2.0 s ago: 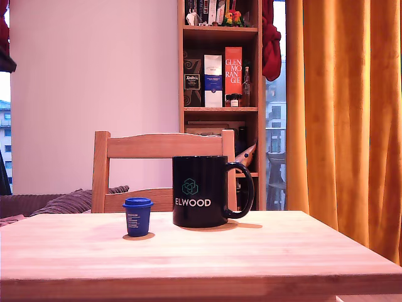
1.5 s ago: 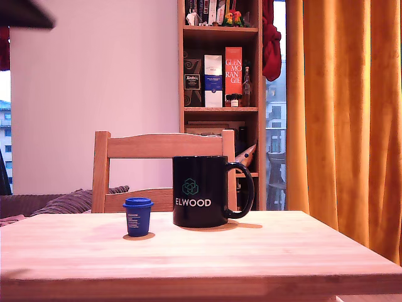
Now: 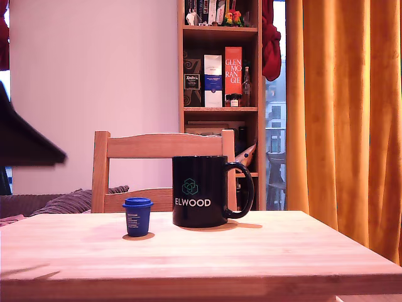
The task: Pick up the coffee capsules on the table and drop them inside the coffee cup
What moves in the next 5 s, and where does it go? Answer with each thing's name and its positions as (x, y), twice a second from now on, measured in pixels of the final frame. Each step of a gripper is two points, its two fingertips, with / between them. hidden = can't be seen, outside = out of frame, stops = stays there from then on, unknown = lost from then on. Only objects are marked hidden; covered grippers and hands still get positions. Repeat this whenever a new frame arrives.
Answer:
blue coffee capsule: (138, 216) (138, 216) (138, 216) (138, 216) (138, 216) (138, 215) (141, 211) (144, 120) (161, 107) (190, 90) (205, 142)
gripper: (55, 161)/(63, 158) (72, 187)/(96, 185) (93, 214)/(115, 216) (120, 220)/(142, 222) (136, 216)/(157, 217) (139, 222)/(149, 223) (140, 218)/(150, 217) (144, 126)/(153, 122) (168, 93)/(177, 87) (192, 105)/(202, 98) (205, 150)/(216, 146)

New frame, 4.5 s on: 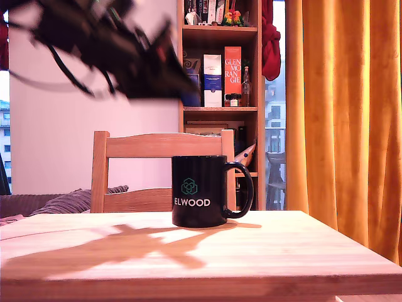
blue coffee capsule: (190, 90) (205, 142) (205, 142) hidden hidden hidden hidden hidden hidden hidden hidden
dark brown coffee capsule: hidden hidden hidden hidden hidden hidden (247, 253) (200, 228) (191, 223) stops
gripper: (192, 105)/(202, 98) (205, 150)/(216, 146) (205, 150)/(216, 145) (207, 149)/(218, 145) (211, 149)/(236, 135) (180, 50)/(190, 39) (147, 65)/(148, 65) (142, 85)/(142, 85) (159, 122)/(159, 122) (138, 97)/(138, 97) (144, 94)/(144, 93)

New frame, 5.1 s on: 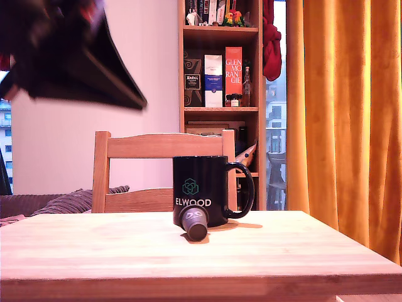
dark brown coffee capsule: (194, 223) (193, 223) (193, 223) (193, 223) (193, 223) (193, 223) (191, 223) (200, 225) (229, 180) (230, 115) (198, 109)
gripper: (143, 101)/(144, 101) (143, 133)/(174, 112) (155, 147)/(194, 123) (188, 173)/(228, 157) (168, 214)/(207, 201) (176, 236)/(217, 222) (176, 234)/(210, 223) (188, 228)/(204, 223) (220, 222)/(236, 215) (236, 115)/(249, 106) (185, 112)/(195, 107)

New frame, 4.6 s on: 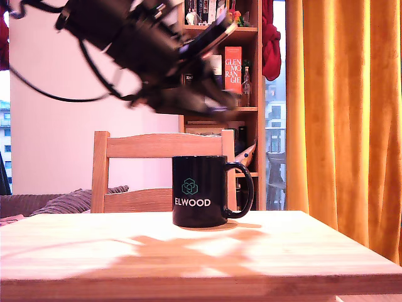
dark brown coffee capsule: (224, 106) (192, 109) (195, 126) (200, 130) (200, 130) hidden hidden hidden hidden hidden hidden
gripper: (223, 114)/(235, 106) (186, 114)/(197, 110) (190, 132)/(200, 128) (194, 135)/(205, 132) (195, 135)/(206, 132) (189, 148)/(209, 141) (193, 149)/(217, 140) (203, 94)/(205, 92) (192, 67)/(192, 67) (128, 49)/(129, 49) (45, 54)/(45, 54)

